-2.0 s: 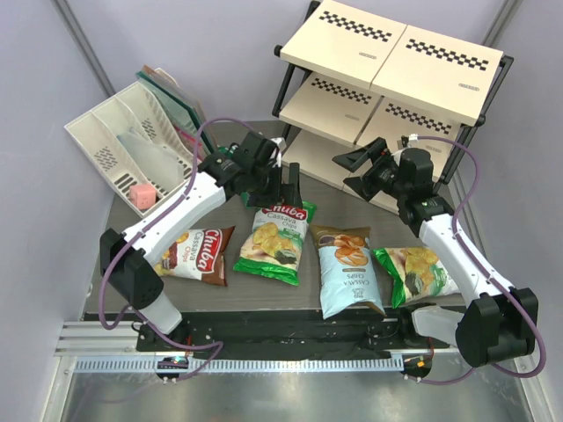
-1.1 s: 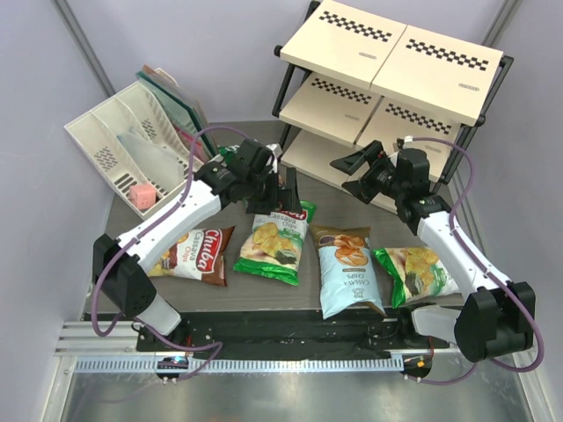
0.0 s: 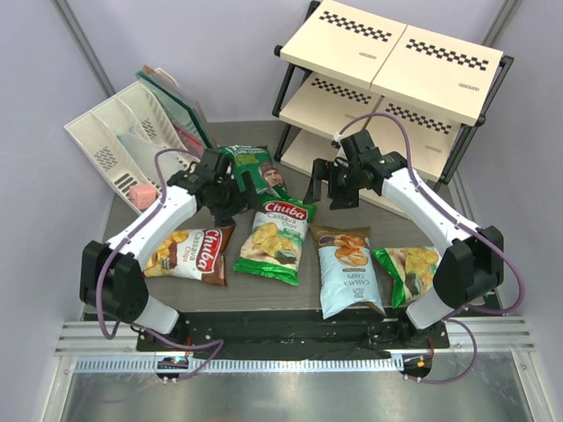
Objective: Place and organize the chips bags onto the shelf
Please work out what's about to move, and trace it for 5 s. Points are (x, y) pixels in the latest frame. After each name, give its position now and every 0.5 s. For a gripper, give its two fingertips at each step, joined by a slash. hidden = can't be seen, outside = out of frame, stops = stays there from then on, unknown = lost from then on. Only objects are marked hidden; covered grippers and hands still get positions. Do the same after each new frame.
green and white Chuba chips bag: (275, 240) (275, 240) (279, 240) (276, 238) (274, 220) (272, 191) (261, 159) (251, 142) (249, 137) (252, 142) (253, 143)
robot's left gripper: (237, 223)/(264, 210) (249, 231)/(274, 221) (258, 245)/(280, 233) (274, 234)/(275, 234) (287, 215)/(287, 215) (278, 184)/(278, 184) (257, 143)/(257, 143) (243, 135)/(243, 135) (237, 125)/(237, 125) (247, 134)/(247, 134) (245, 134)/(245, 134)
robot's right gripper: (305, 202)/(330, 207) (307, 208)/(332, 212) (307, 210)/(332, 214) (307, 210)/(331, 214) (318, 199)/(344, 207) (322, 177)/(346, 188) (288, 150)/(310, 165) (275, 146)/(296, 164) (276, 146)/(294, 168) (269, 133)/(283, 158) (263, 136)/(276, 161)

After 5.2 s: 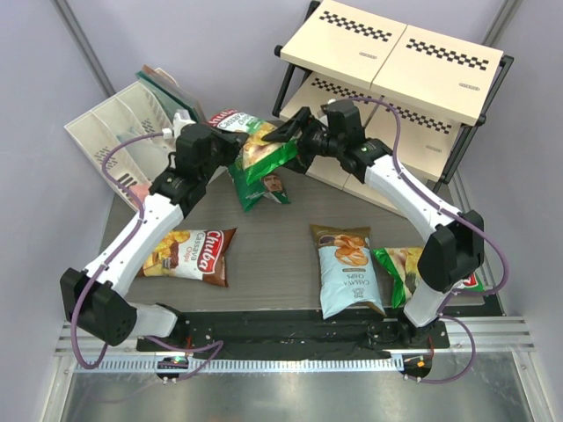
green and white Chuba chips bag: (252, 143) (254, 150) (290, 181) (292, 174) (294, 167) (291, 165) (286, 158) (282, 151) (275, 151) (274, 150) (288, 177)
robot's left gripper: (246, 134)/(246, 134) (241, 152)/(251, 137) (208, 157)/(220, 139) (232, 172)/(246, 150) (268, 179)/(275, 153) (278, 179)/(280, 150) (285, 167)/(285, 155) (285, 152)/(285, 152) (281, 149)/(281, 149) (276, 148)/(276, 148) (249, 156)/(256, 135)
robot's right gripper: (263, 140)/(274, 161) (268, 156)/(268, 156) (297, 154)/(297, 154) (300, 153)/(300, 153) (300, 151)/(300, 151) (295, 152)/(295, 152) (291, 148)/(291, 148) (293, 149)/(293, 150) (278, 140)/(287, 155) (280, 152)/(280, 152) (288, 154)/(288, 154)

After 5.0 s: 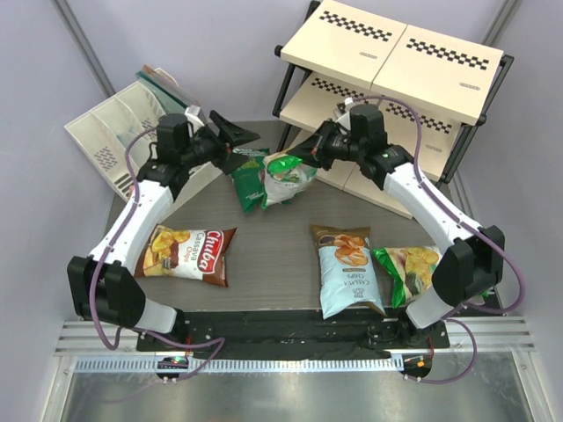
green and white Chuba chips bag: (288, 178) (287, 123) (336, 76) (405, 30) (440, 31) (443, 56) stops
robot's left gripper: (251, 156)/(258, 136) (243, 166)/(251, 145) (237, 171)/(246, 150) (237, 171)/(246, 150) (238, 173)/(247, 153) (239, 175)/(248, 155) (238, 176)/(248, 155) (252, 177)/(266, 157) (287, 214)/(306, 200) (298, 265)/(320, 253) (316, 264)/(336, 250)
robot's right gripper: (287, 155)/(287, 155) (288, 110)/(288, 110) (322, 40)/(322, 40) outside (453, 13)/(453, 13) (435, 74)/(435, 74) (421, 67)/(429, 81) (413, 98)/(422, 116) (385, 159)/(396, 173) (354, 229)/(371, 241) (351, 250)/(370, 260)

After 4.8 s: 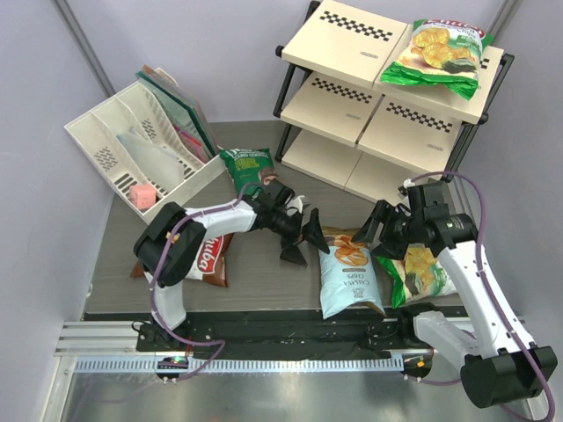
light blue cassava chips bag: (347, 269) (347, 269) (344, 271) (307, 215) (285, 183) (277, 172) (271, 165) (267, 164) (268, 161) (284, 158) (309, 156)
robot's left gripper: (308, 264)/(328, 251) (323, 264)/(342, 249) (342, 255)/(343, 253) (316, 216)/(318, 214) (270, 177)/(271, 172) (259, 164)/(259, 159) (256, 164)/(255, 160) (252, 162)/(251, 157) (253, 162)/(251, 154) (247, 181)/(244, 158) (224, 197)/(227, 170)
robot's right gripper: (353, 240)/(371, 251) (350, 258)/(367, 267) (345, 262)/(361, 271) (337, 214)/(354, 223) (328, 189)/(345, 202) (311, 178)/(325, 195) (292, 166)/(305, 185) (284, 159)/(294, 178) (287, 164)/(287, 165) (289, 166)/(290, 167) (333, 161)/(333, 161)

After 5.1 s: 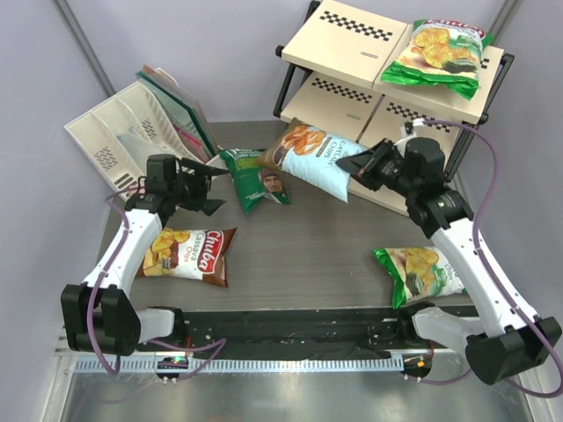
light blue cassava chips bag: (315, 156) (369, 152) (399, 140) (416, 131) (420, 126) (410, 124) stops
small dark green chips bag: (256, 177) (256, 177) (256, 177) (256, 177) (256, 177) (256, 177) (256, 177) (256, 177) (256, 177) (259, 179) (267, 184)
robot's left gripper: (224, 198)/(227, 171) (231, 198)/(236, 172) (235, 192)/(240, 166) (237, 193)/(242, 167) (236, 194)/(242, 169) (236, 195)/(242, 170) (233, 192)/(243, 168) (237, 182)/(255, 161) (231, 187)/(253, 170) (234, 191)/(255, 177) (253, 197)/(268, 189)
robot's right gripper: (339, 162)/(340, 163) (387, 164)/(388, 165) (411, 159)/(412, 160) (421, 150)/(421, 151) (419, 142)/(419, 145) (406, 137)/(406, 161) (404, 159)/(405, 185) (366, 155)/(375, 178) (357, 152)/(367, 173) (355, 151)/(364, 172) (353, 156)/(362, 175)

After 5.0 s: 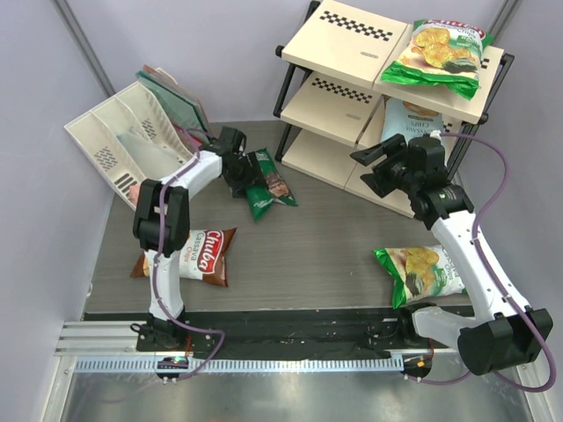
small dark green chips bag: (265, 183) (291, 193) (296, 195) (292, 198) (288, 201) (285, 204) (295, 212) (335, 209) (364, 193) (381, 189) (383, 184)
robot's left gripper: (251, 197)/(268, 187) (292, 200)/(292, 200) (298, 206)/(298, 206) (300, 203)/(300, 203) (298, 206)/(298, 206) (301, 213)/(301, 213) (264, 216)/(275, 200) (234, 214)/(245, 198) (236, 215)/(247, 200) stops
robot's right gripper: (353, 155)/(363, 175) (347, 180)/(353, 189) (313, 213)/(330, 229) (310, 211)/(326, 227) (307, 206)/(322, 223) (307, 207)/(311, 213) (312, 210)/(312, 210) (354, 208)/(354, 208) (372, 194)/(372, 194) (383, 192)/(383, 192) (377, 201)/(377, 201)

